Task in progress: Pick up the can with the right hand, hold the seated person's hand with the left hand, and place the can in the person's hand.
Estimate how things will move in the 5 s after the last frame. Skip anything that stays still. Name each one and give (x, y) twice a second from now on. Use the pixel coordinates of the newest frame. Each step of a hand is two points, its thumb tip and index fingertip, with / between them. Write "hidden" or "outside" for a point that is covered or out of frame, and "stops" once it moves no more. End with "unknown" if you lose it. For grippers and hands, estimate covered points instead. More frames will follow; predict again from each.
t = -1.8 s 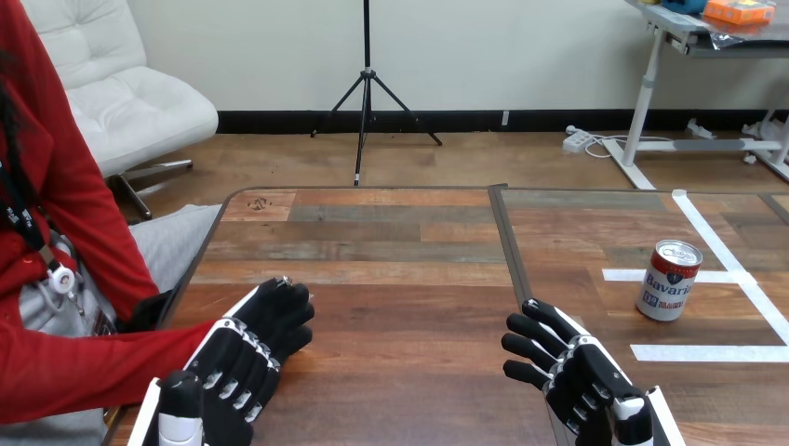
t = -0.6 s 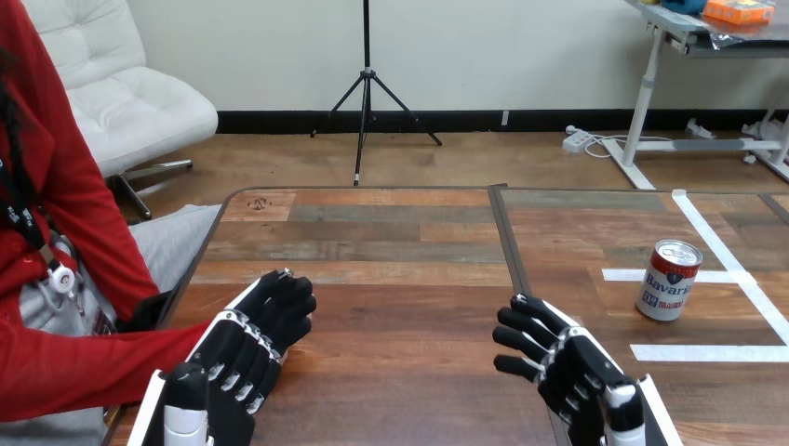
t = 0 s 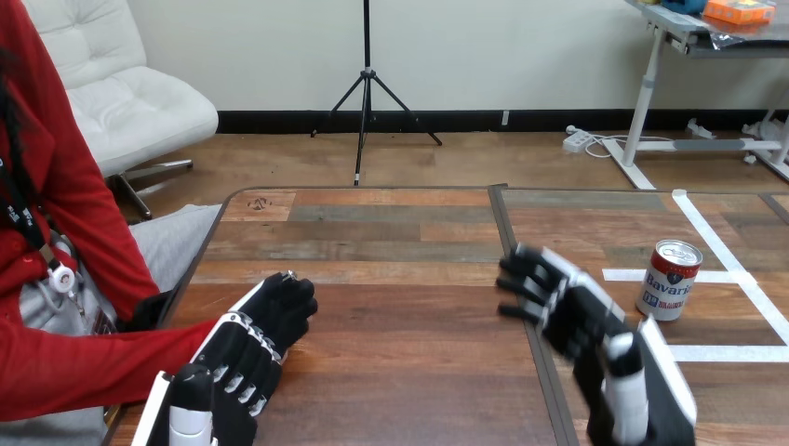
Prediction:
left robot hand: (192, 372)/(287, 275) (199, 375)/(292, 283) (197, 373)/(292, 283) (198, 374)/(295, 286) (199, 374)/(298, 288) (201, 376)/(300, 289) (200, 378)/(302, 292) stops
right robot hand: (619, 343)/(514, 250) (634, 281)/(538, 186) (644, 216)/(565, 117) (650, 170)/(599, 71) (656, 124)/(634, 24) (667, 86)/(661, 4) (668, 85)/(682, 3) (664, 116)/(692, 28) (652, 161)/(695, 85) (643, 195)/(692, 120) (637, 220)/(690, 145)

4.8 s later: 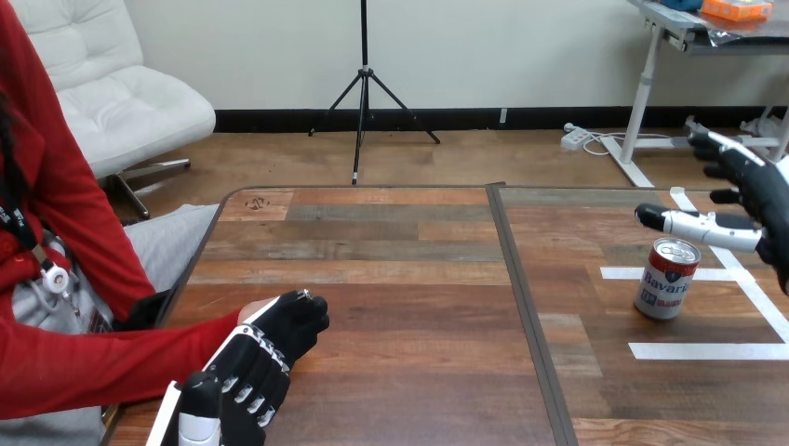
left robot hand: (202, 379)/(304, 293) (203, 381)/(307, 297) (204, 382)/(309, 301) (205, 383)/(311, 304) (203, 383)/(311, 304) (202, 383)/(311, 304) (202, 385)/(313, 305) stops
right robot hand: (639, 213)/(690, 137) (634, 231)/(688, 158) (630, 249)/(686, 179) (625, 267)/(684, 201) (624, 276)/(682, 209) (624, 285)/(681, 217) (627, 281)/(685, 218) (629, 271)/(688, 211) (629, 266)/(691, 208) (631, 275)/(694, 216) (632, 284)/(694, 225)

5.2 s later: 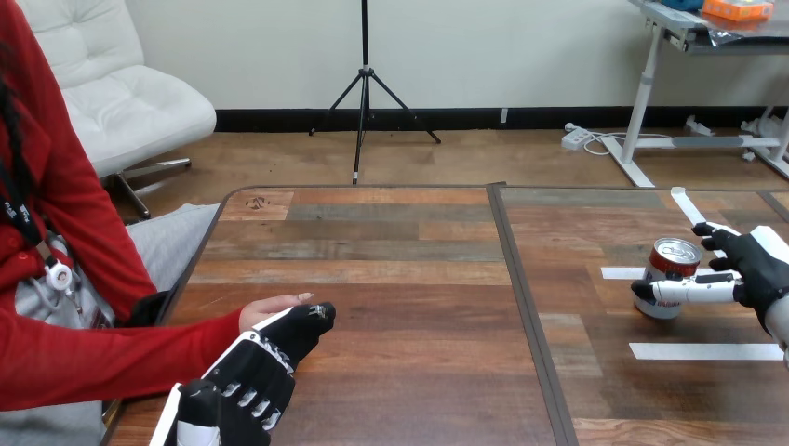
red and silver Bavaria can: (668, 281) (668, 281) (668, 281) (668, 281) (668, 281) (668, 281) (668, 281) (665, 286) (661, 293) stops
left robot hand: (200, 388)/(318, 309) (199, 387)/(318, 312) (195, 387)/(317, 314) (193, 387)/(316, 315) (192, 388)/(316, 316) (192, 390)/(318, 318) (190, 391)/(319, 323) (188, 391)/(319, 328) (186, 389)/(318, 331) stops
right robot hand: (632, 287)/(693, 228) (629, 297)/(683, 235) (626, 307)/(674, 238) (623, 305)/(670, 237) (620, 303)/(665, 237) (623, 301)/(668, 237) (628, 298)/(671, 235) (632, 292)/(669, 240) (636, 285)/(663, 250) stops

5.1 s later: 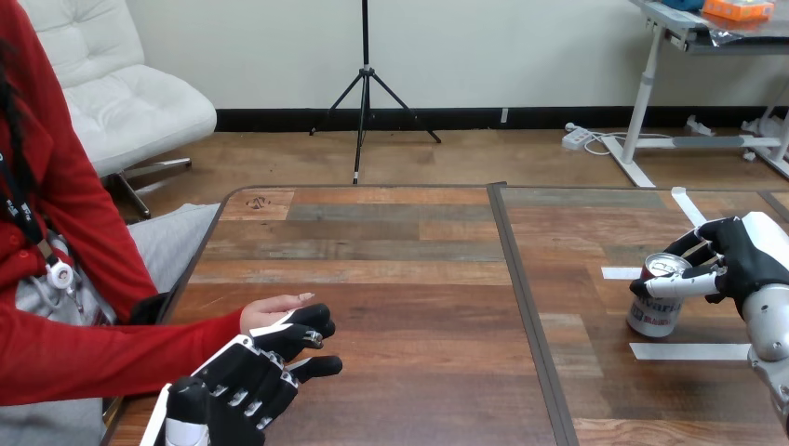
red and silver Bavaria can: (660, 296) (657, 294) (653, 290) (649, 283) (644, 273) (636, 255) (624, 232) (615, 213) (612, 211) (610, 208) (607, 201)
left robot hand: (187, 387)/(316, 338) (186, 388)/(313, 340) (197, 398)/(313, 345) (257, 381)/(314, 303) (283, 369)/(297, 264) (288, 350)/(281, 226) (295, 326)/(275, 189) (300, 310)/(271, 163) (300, 325)/(274, 183) (301, 344)/(279, 207) (301, 374)/(287, 247)
right robot hand: (631, 287)/(662, 253) (630, 286)/(661, 251) (626, 282)/(660, 246) (622, 275)/(653, 239) (618, 267)/(648, 231) (610, 251)/(639, 212) (599, 230)/(629, 187) (590, 213)/(619, 167) (587, 212)/(616, 165) (584, 209)/(613, 162) (582, 201)/(611, 154)
person's hand with red sleeve: (314, 296)/(304, 315) (314, 296)/(304, 315) (314, 296)/(304, 315) (312, 297)/(304, 315) (311, 299)/(304, 315) (311, 303)/(305, 317) (312, 306)/(305, 320) (313, 310)/(306, 323) stops

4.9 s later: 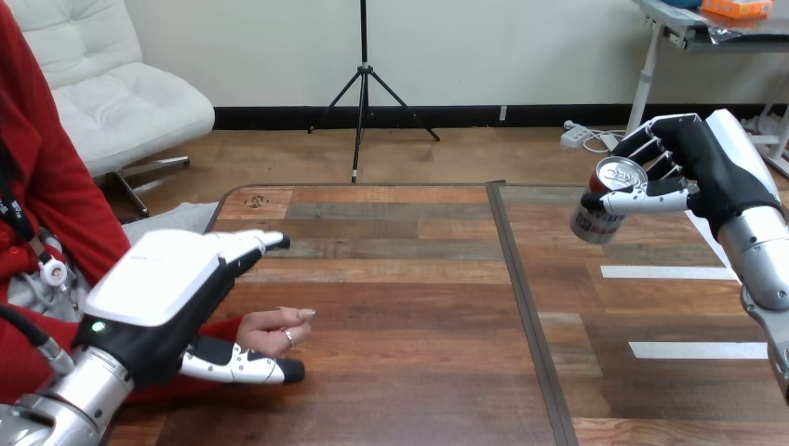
left robot hand: (302, 371)/(288, 241) (297, 388)/(284, 269) (282, 397)/(270, 283) (264, 403)/(256, 292) (251, 402)/(245, 292) (240, 394)/(245, 290) (235, 390)/(241, 297) (231, 387)/(236, 306) (231, 386)/(236, 309) (232, 385)/(233, 308) (231, 385)/(230, 306)
person's hand with red sleeve: (314, 313)/(307, 324) (316, 313)/(308, 324) (316, 315)/(309, 326) (319, 320)/(311, 330) (326, 328)/(317, 338) (332, 336)/(322, 347) (338, 339)/(327, 350) (345, 341)/(332, 352) (353, 336)/(338, 348) (358, 331)/(342, 344) (358, 328)/(343, 342)

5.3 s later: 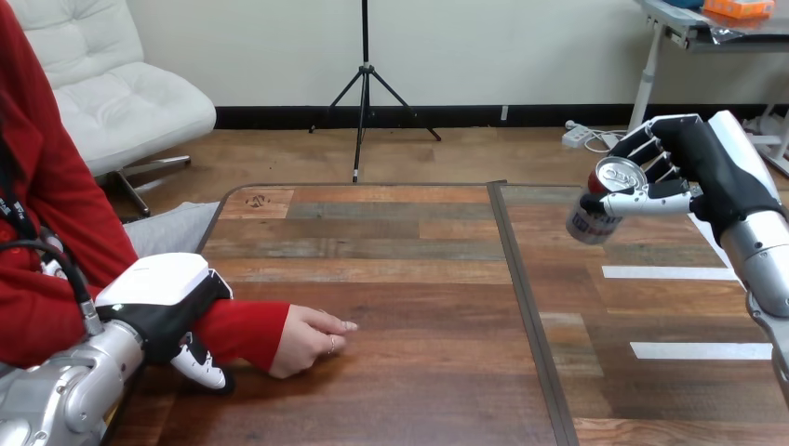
red and silver Bavaria can: (605, 201) (602, 206) (595, 207) (574, 215) (549, 229) (533, 234) (518, 240) (501, 248) (481, 255) (455, 256) (421, 246)
left robot hand: (231, 386)/(228, 304) (233, 385)/(229, 307) (238, 382)/(231, 306) (243, 370)/(234, 294) (249, 354)/(239, 277) (257, 339)/(244, 261) (266, 321)/(252, 242) (272, 311)/(259, 231) (279, 302)/(264, 222) (283, 297)/(268, 216) (287, 297)/(272, 215)
right robot hand: (582, 202)/(608, 155) (579, 207)/(605, 160) (572, 208)/(598, 161) (551, 216)/(576, 170) (526, 229)/(550, 183) (511, 234)/(533, 189) (497, 241)/(519, 196) (480, 248)/(501, 203) (460, 256)/(480, 210) (435, 257)/(454, 211) (402, 251)/(417, 202)
person's hand with red sleeve: (357, 326)/(344, 341) (356, 323)/(344, 338) (354, 315)/(346, 332) (357, 303)/(357, 320) (368, 286)/(385, 312) (371, 261)/(411, 316) (379, 238)/(425, 299) (384, 226)/(436, 289) (388, 217)/(443, 279) (391, 212)/(448, 271) (384, 210)/(450, 277)

